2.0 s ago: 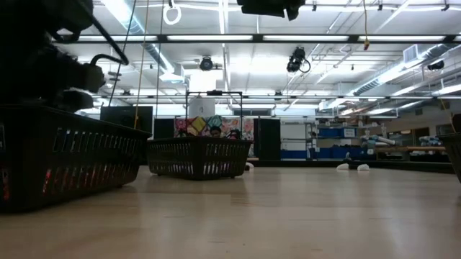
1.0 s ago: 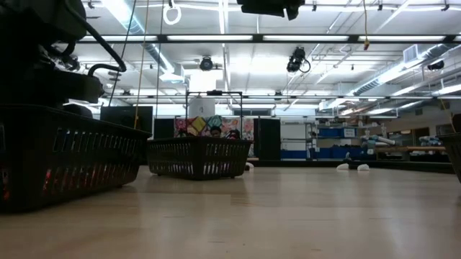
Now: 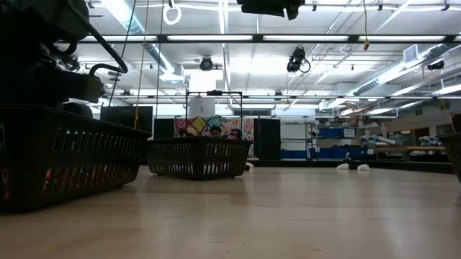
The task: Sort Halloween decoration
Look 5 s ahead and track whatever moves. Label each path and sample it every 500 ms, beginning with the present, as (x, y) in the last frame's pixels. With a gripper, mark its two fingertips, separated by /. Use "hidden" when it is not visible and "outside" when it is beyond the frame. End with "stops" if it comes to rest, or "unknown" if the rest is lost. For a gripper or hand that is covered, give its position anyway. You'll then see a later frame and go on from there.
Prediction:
robot's left gripper: (45, 175)/(39, 177) (50, 148)/(44, 149) (144, 78)/(142, 79) (199, 100)/(197, 100) (122, 121)/(114, 120) (78, 152)/(63, 151) (87, 161)/(63, 166) (84, 175)/(66, 179) (78, 177)/(70, 178) (69, 166)/(64, 167) (148, 125)/(144, 126)

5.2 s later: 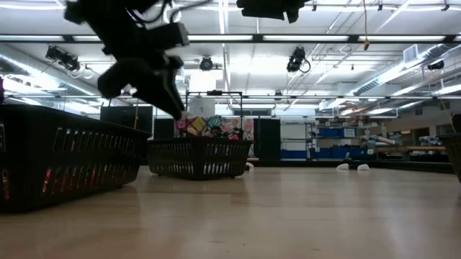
robot's left gripper: (184, 115)/(182, 117) (151, 112)/(140, 116) (45, 137)/(35, 135) (42, 160)/(35, 163) (37, 177)/(30, 180) (37, 177)/(35, 178) (53, 162)/(53, 162) (121, 129)/(121, 129) (124, 146)/(126, 146) (128, 162)/(130, 164) (124, 173)/(125, 175)

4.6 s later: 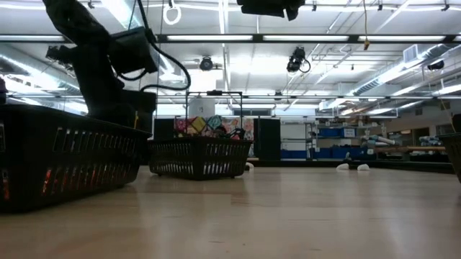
small dark decoration: (246, 168) (246, 168) (246, 168) (246, 168) (246, 168) (246, 168) (246, 168) (249, 154) hidden hidden hidden
robot's left gripper: (127, 167)/(128, 169) (124, 174)/(124, 176) (122, 174)/(122, 175) (133, 151)/(133, 152) (152, 104)/(152, 103) (145, 90)/(145, 89) (142, 94)/(141, 93) stops
robot's right gripper: (238, 2)/(243, 11) (238, 3)/(243, 11) (238, 3)/(243, 11) (239, 4)/(243, 12) (246, 90)/(254, 93) (234, 160)/(244, 161) (245, 171)/(251, 170) (248, 166)/(249, 166) (310, 92)/(310, 93) outside outside

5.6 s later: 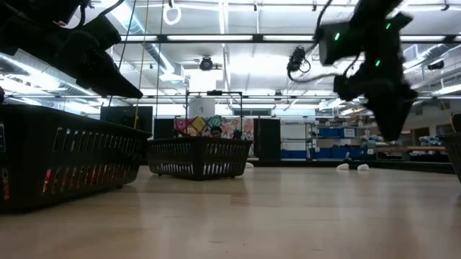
small dark decoration: (353, 167) hidden hidden hidden (339, 167) (339, 167) (339, 167) (344, 167) (337, 168) stops
white foam piece: (363, 168) (363, 168) (363, 168) (358, 167) (350, 167) (350, 167) (350, 167) (368, 167) (377, 165) (398, 170) (398, 170)
white foam piece: (343, 167) (343, 167) (343, 167) (343, 167) (344, 166) (344, 166) (344, 166) (348, 165) (375, 163) (384, 167) (384, 167)
robot's right gripper: (389, 142)/(395, 141) (354, 163)/(365, 161) (355, 174)/(367, 171) (356, 174)/(360, 173) (342, 161)/(342, 161) (333, 157)/(336, 156) (334, 173)/(344, 170) (338, 167)/(344, 166) (322, 161)/(322, 161) (331, 145)/(335, 144) (330, 172)/(341, 168)

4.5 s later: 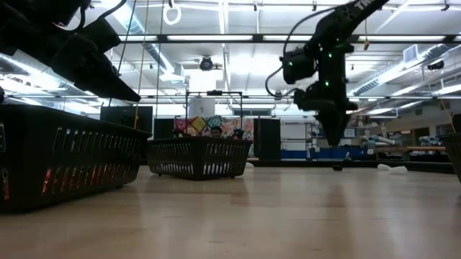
small dark decoration: (337, 168) (336, 168) (334, 166) (323, 158) (318, 138) hidden hidden hidden hidden hidden hidden
white foam piece: (398, 170) (398, 170) (398, 170) (398, 170) (398, 170) (398, 170) (398, 170) (398, 170) (398, 170) (396, 170) (375, 161)
robot's right gripper: (331, 145)/(335, 144) (330, 172)/(341, 168) (334, 172)/(337, 171) (320, 161)/(321, 161) (303, 142)/(304, 142) (433, 74)/(431, 79) outside (403, 139)/(407, 137) (392, 169)/(400, 166) (398, 176)/(401, 174) (378, 166)/(380, 165)

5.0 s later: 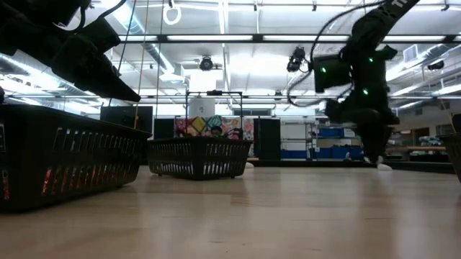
white foam piece: (373, 160) (279, 115) hidden hidden hidden hidden hidden hidden hidden hidden hidden
white foam piece: (249, 165) (249, 165) (249, 165) (249, 165) (249, 165) (249, 165) (251, 162) (250, 155) (212, 97) hidden hidden
robot's right gripper: (374, 164)/(376, 163) (244, 110)/(246, 115) (209, 102)/(215, 110) (232, 130)/(242, 133) (234, 159)/(245, 159) (243, 166)/(253, 166) (250, 167)/(253, 166) (253, 158)/(254, 158) (212, 93)/(213, 95) (217, 104)/(219, 110) (218, 160)/(226, 162)

